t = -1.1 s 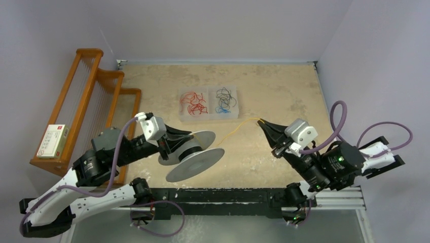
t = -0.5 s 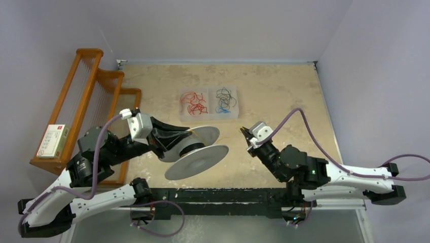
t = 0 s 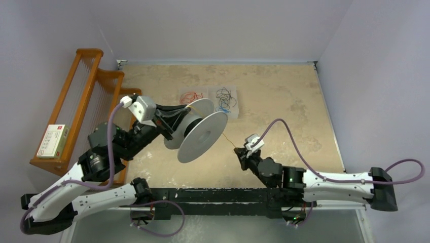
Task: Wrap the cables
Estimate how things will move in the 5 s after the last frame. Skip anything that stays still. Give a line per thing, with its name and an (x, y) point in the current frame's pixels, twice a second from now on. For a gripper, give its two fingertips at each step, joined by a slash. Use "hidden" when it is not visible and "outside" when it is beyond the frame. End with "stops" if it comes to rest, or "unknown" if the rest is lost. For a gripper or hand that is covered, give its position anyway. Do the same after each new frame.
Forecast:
white spool with black core: (195, 130) (204, 118) (210, 115) (212, 117) (213, 123) (219, 133) (225, 141) (231, 142) (233, 144) (234, 145) (232, 141)
robot's left gripper: (189, 105)/(190, 106) (200, 91)/(201, 92) (208, 91)/(209, 92) (207, 100)/(208, 100) (207, 102)/(208, 103) (213, 115)/(214, 115) (213, 128)/(214, 128) (211, 134)/(212, 134) (212, 139)/(213, 139) (213, 142)/(214, 141) (210, 149)/(214, 148)
robot's right gripper: (234, 148)/(234, 148) (212, 158)/(212, 158) (193, 148)/(193, 148) (201, 136)/(201, 136) (208, 137)/(208, 137) (218, 141)/(218, 141) (218, 151)/(218, 151) (213, 154)/(213, 154) (213, 155)/(213, 155) (213, 155)/(213, 155) (224, 157)/(224, 157)

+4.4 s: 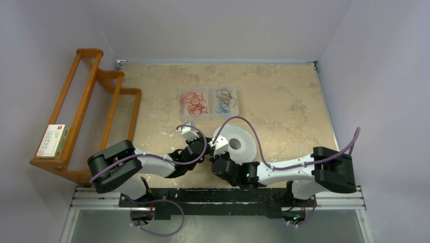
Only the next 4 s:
white spool with black core: (234, 145) (232, 141) (231, 138) (230, 135) stops
robot's left gripper: (213, 141)/(214, 141) (210, 148)/(213, 147) (212, 152)/(217, 151) (206, 154)/(211, 154) (200, 153)/(206, 152) (194, 147)/(200, 146) (179, 128)/(194, 128) (158, 104)/(176, 104) (149, 108)/(167, 105)
robot's right gripper: (212, 155)/(212, 155) (222, 157)/(222, 157) (225, 156)/(225, 156) (221, 155)/(224, 154) (216, 156)/(226, 154) (206, 162)/(221, 156) (212, 148)/(232, 141) (248, 105)/(268, 106) (267, 100)/(287, 104)

